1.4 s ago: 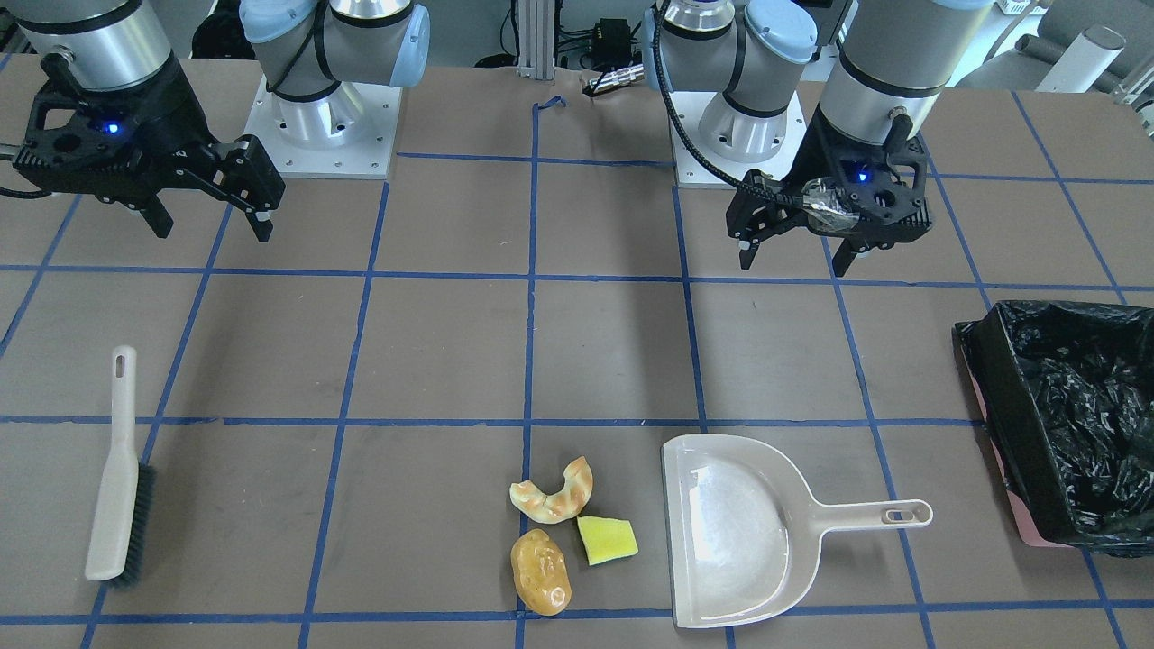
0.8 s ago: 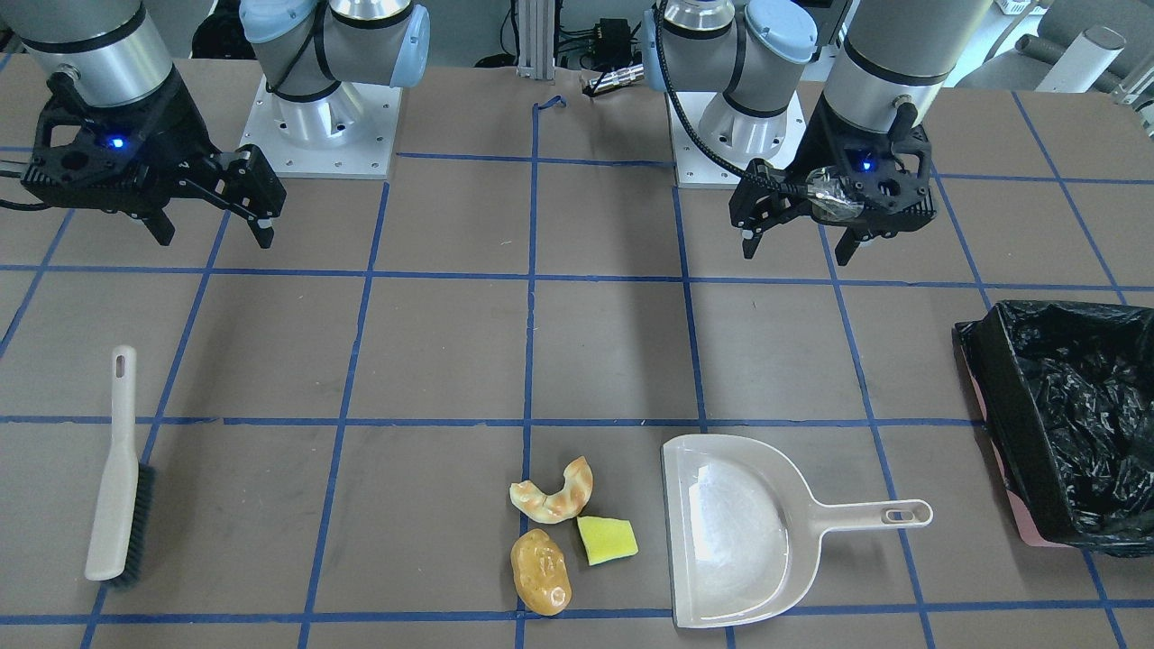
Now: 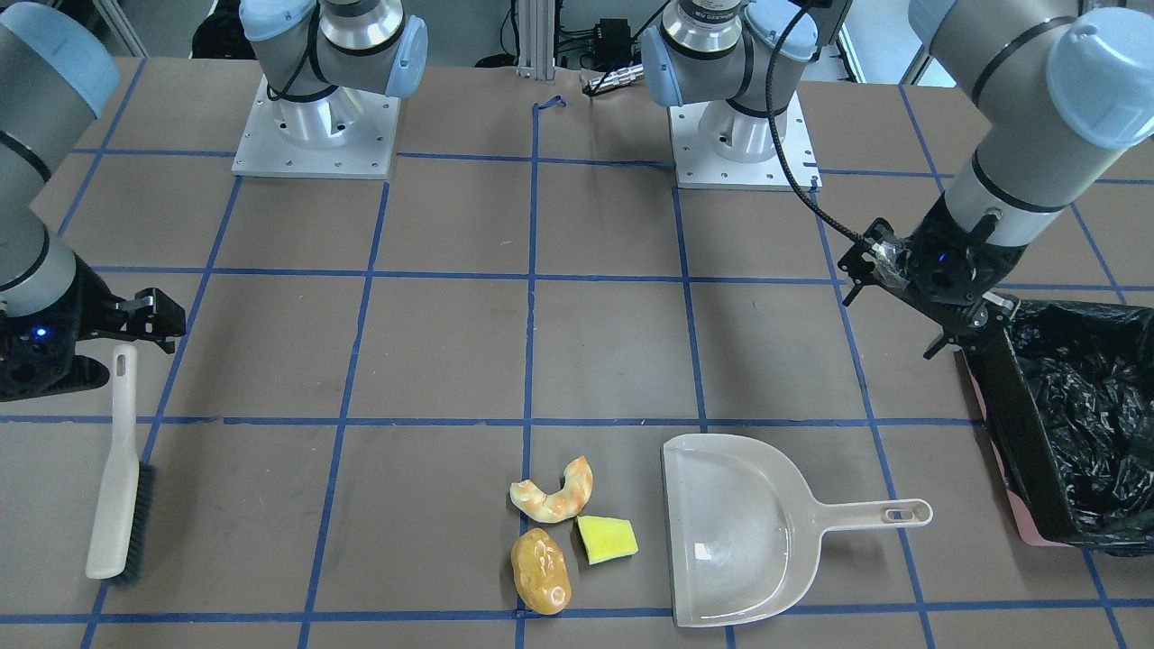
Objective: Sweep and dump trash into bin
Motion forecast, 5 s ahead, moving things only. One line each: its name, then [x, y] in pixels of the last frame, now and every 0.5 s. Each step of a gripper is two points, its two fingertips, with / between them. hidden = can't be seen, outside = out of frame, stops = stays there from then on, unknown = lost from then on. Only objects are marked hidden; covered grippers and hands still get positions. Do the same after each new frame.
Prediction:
white hand brush: [119, 472] [119, 472] [119, 472] [119, 472] [130, 469] [119, 467] [215, 473] [328, 468] [402, 461] [457, 456] [482, 456]
robot's left gripper: [920, 352]/[847, 304] [931, 440]/[880, 375] [925, 497]/[893, 425] [911, 517]/[884, 444] [901, 543]/[878, 469] [891, 552]/[870, 478] [881, 549]/[862, 477] [870, 537]/[858, 492] [861, 529]/[855, 503] stops
robot's right gripper: [171, 347]/[79, 360] [148, 384]/[66, 404] [172, 374]/[101, 394] [166, 375]/[109, 390] [141, 378]/[117, 384] [138, 369]/[113, 371] [265, 363]/[240, 362] [361, 363]/[337, 359] [443, 357]/[422, 354] [476, 361]/[456, 358] [499, 367]/[480, 364]

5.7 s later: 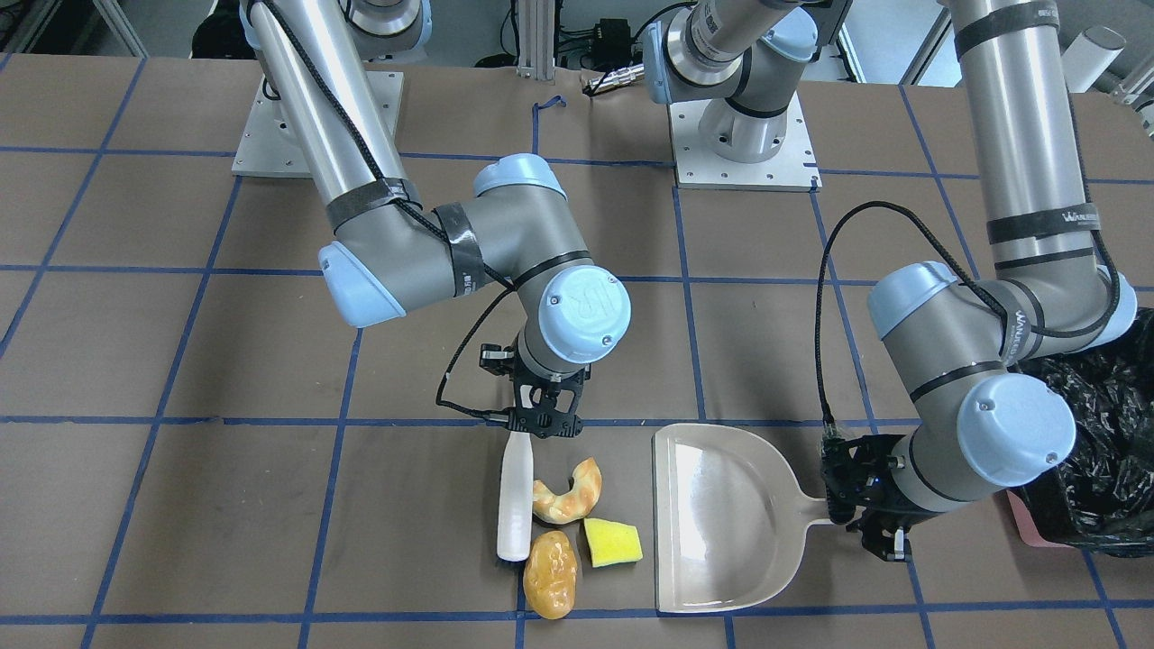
white hand brush: [517, 456] [561, 450] [607, 434] [648, 419] [677, 415] [608, 428] [519, 445] [506, 478] [503, 512] [519, 526] [563, 507]
curved croissant: [568, 496] [612, 499] [652, 505] [691, 508] [726, 499] [731, 498] [730, 498] [733, 499] stops
brown oval potato: [550, 575] [568, 583] [570, 584] [570, 584] [570, 584] [570, 584] [570, 584] [571, 584] [573, 584] [588, 575] [626, 554]
yellow sponge piece: [611, 543] [627, 557] [637, 554] [644, 552] [647, 561] [647, 562] [647, 562] [649, 563] [651, 564] [660, 564] [680, 562]
robot's right gripper: [536, 374]/[517, 372] [575, 371]/[557, 369] [615, 363]/[597, 361] [658, 353]/[640, 351] [689, 343]/[671, 341] [653, 325]/[633, 322] [505, 353]/[483, 351] [437, 420]/[415, 423] [456, 444]/[435, 449] [499, 434]/[480, 439] [541, 420]/[522, 424]

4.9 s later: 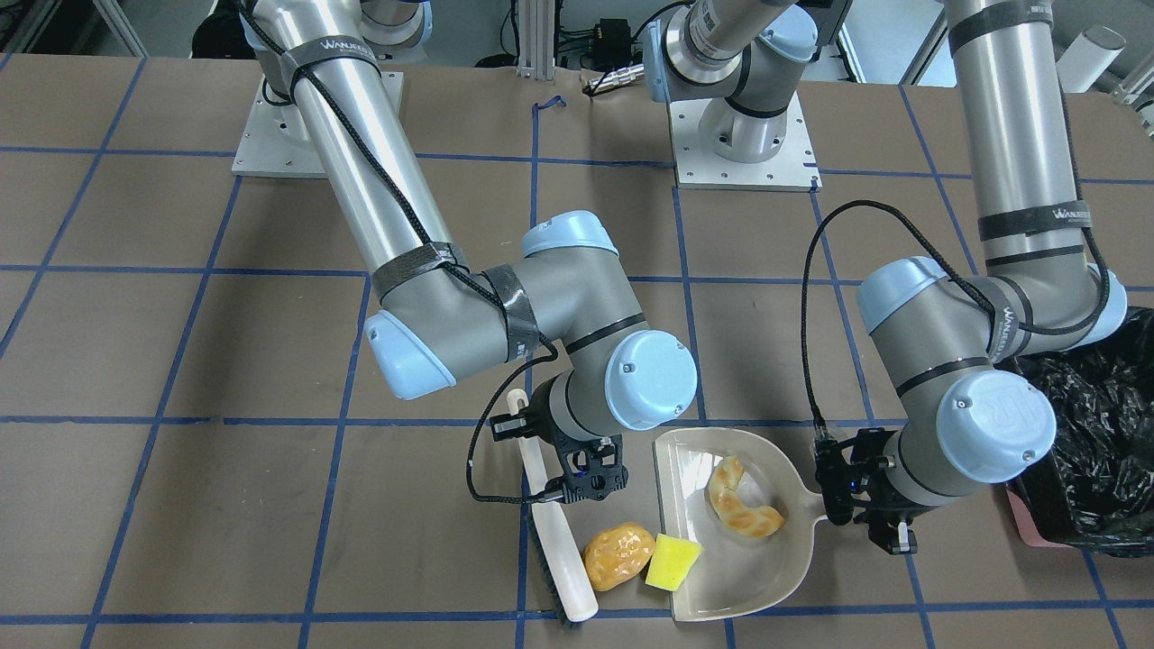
white hand brush: [552, 510] [594, 500] [636, 490] [677, 480] [552, 467] [417, 454] [278, 448] [136, 450] [110, 458] [119, 467] [127, 473]
white dustpan: [757, 521] [757, 521] [757, 521] [757, 521] [757, 522] [757, 524] [788, 516] [858, 495] [958, 444] [1066, 383] [1146, 342]
curved croissant: [739, 503] [742, 502] [745, 501] [748, 499] [749, 500] [750, 501] [781, 491] [850, 469] [951, 417] [1062, 356] [1143, 312]
brown oval potato: [617, 557] [650, 545] [684, 533] [717, 522] [716, 522] [712, 524] [743, 516] [818, 495] [922, 445] [1035, 386] [1120, 346]
yellow sponge piece: [673, 562] [700, 562] [728, 562] [756, 562] [759, 565] [760, 567] [795, 559] [873, 538] [972, 490] [1077, 433] [1152, 391]
robot's left gripper: [859, 519]/[852, 493] [857, 519]/[851, 494] [856, 519]/[850, 493] [855, 518]/[849, 493] [854, 518]/[848, 493] [855, 519]/[849, 494] [877, 517]/[869, 491] [955, 494]/[944, 467] [1126, 434]/[1115, 408] outside outside
robot's right gripper: [529, 424]/[510, 428] [577, 414]/[559, 417] [620, 403]/[601, 405] [671, 388]/[652, 389] [629, 381]/[609, 381] [486, 366]/[464, 365] [272, 347]/[250, 347] [140, 349]/[117, 348] [137, 376]/[115, 376] [155, 383]/[133, 383] [162, 375]/[140, 376]

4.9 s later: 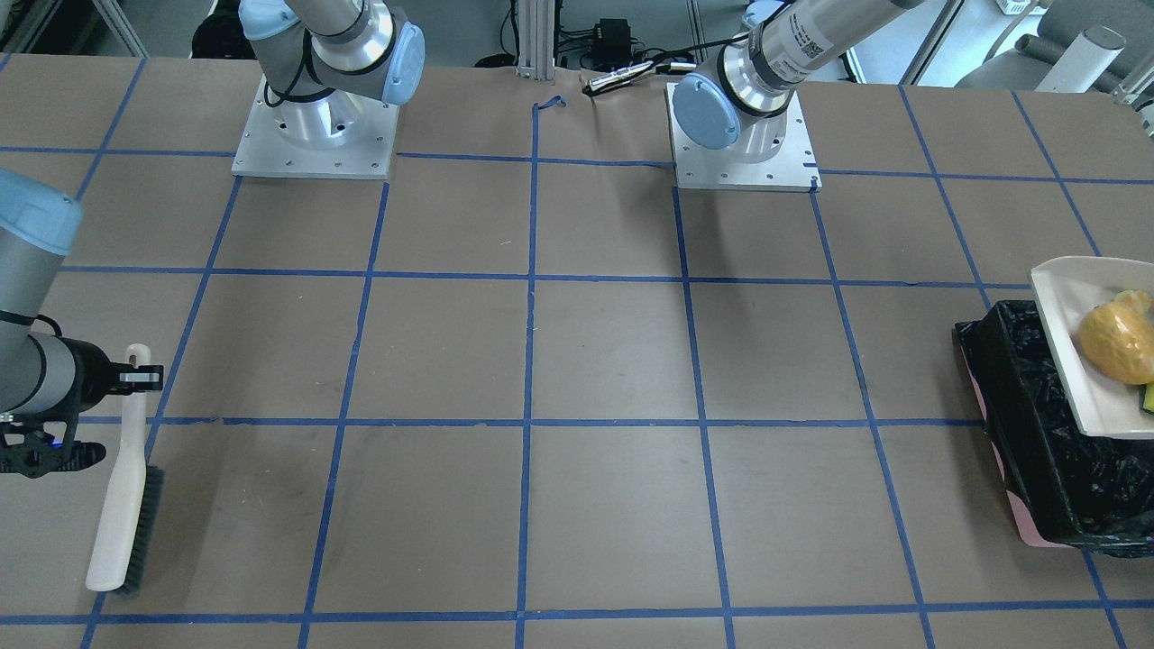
white dustpan: [1145, 339] [1148, 351] [1151, 364] [1152, 376] [1152, 379] [1152, 381] [1152, 377] [1152, 366] [1152, 355] [1152, 346] [1152, 342]
curved croissant: [1143, 312] hidden hidden hidden hidden hidden [1105, 366] [1085, 361] [1064, 356] [1050, 360] [1048, 376]
brown oval potato: [1118, 343] [1127, 354] [1136, 366] [1144, 378] [1108, 387] [1068, 395] [1044, 400] [1040, 399] stops
yellow sponge piece: [1152, 391] hidden hidden hidden hidden hidden [1126, 415] [1125, 406] [1124, 398] [1125, 391] [1129, 384]
robot's right gripper: [159, 379]/[136, 380] [160, 365]/[138, 365] [161, 366]/[139, 366] [167, 371]/[144, 370] [165, 371]/[143, 370] [163, 370]/[140, 369] [163, 370]/[139, 369] [169, 369]/[123, 368] [155, 367]/[93, 366] [124, 302]/[42, 299] [230, 240]/[133, 232]

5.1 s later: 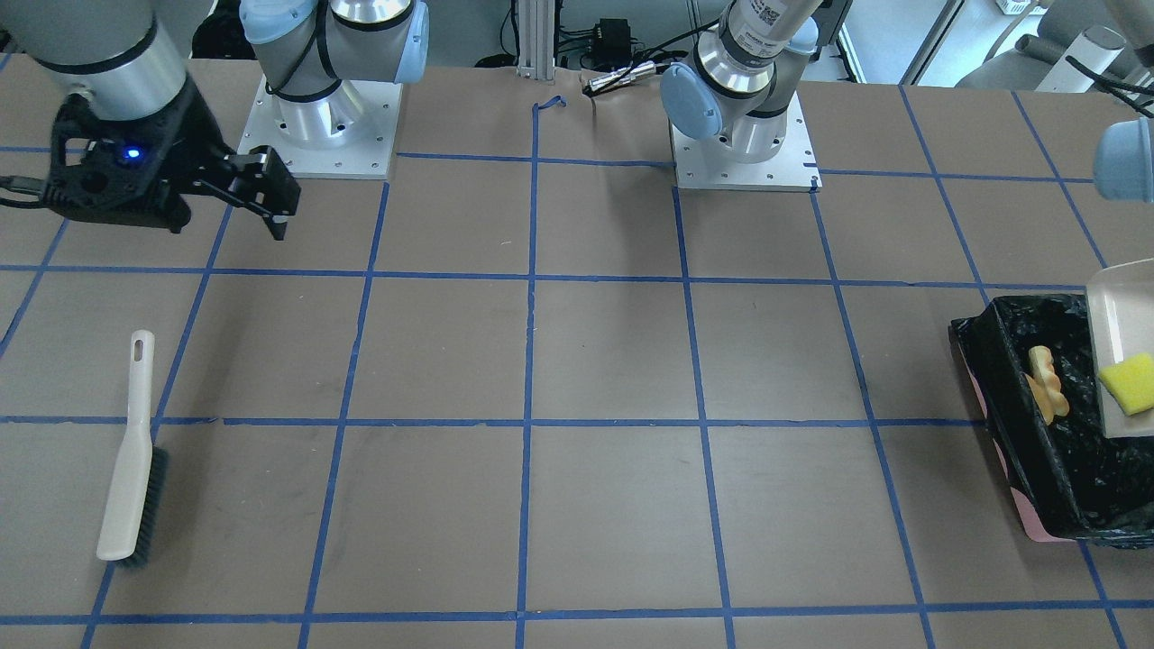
white dustpan: [1152, 341] [1152, 336] [1152, 332] [1152, 330] [1152, 329] [1152, 328] [1132, 352] [1110, 376] [1089, 400] [975, 460] [863, 500]
yellow sponge piece: [1131, 382] [1138, 377] [1144, 372] [1128, 386] [1111, 399] [1095, 413] hidden hidden hidden hidden [1094, 413]
robot's left gripper: outside outside outside outside outside outside outside outside outside [1123, 468]/[1111, 441] [997, 494]/[984, 467]
robot's right gripper: [279, 233]/[185, 225] [332, 197]/[238, 194] stops

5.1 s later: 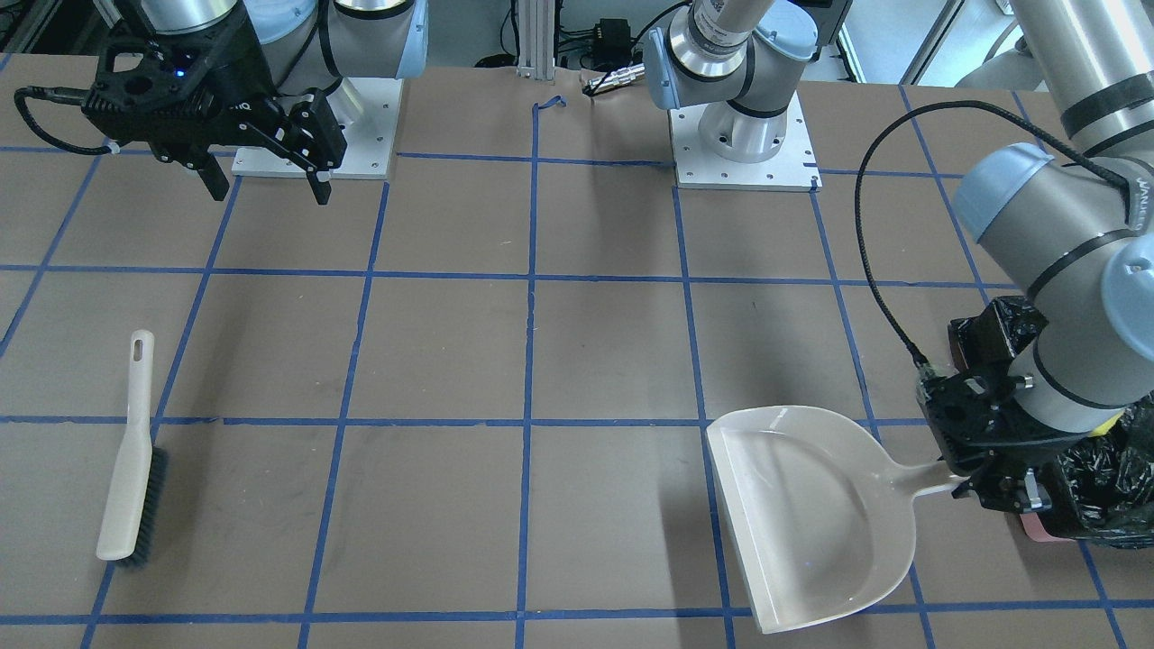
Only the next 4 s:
white dustpan: [831, 510] [794, 503] [758, 496] [753, 498] stops
robot's left gripper: [965, 494]/[951, 466] [899, 491]/[889, 464] [864, 508]/[860, 481] [858, 513]/[855, 487] [857, 516]/[853, 490] [852, 521]/[848, 486] [853, 529]/[841, 475] [852, 452]/[820, 394] [870, 334]/[796, 284]

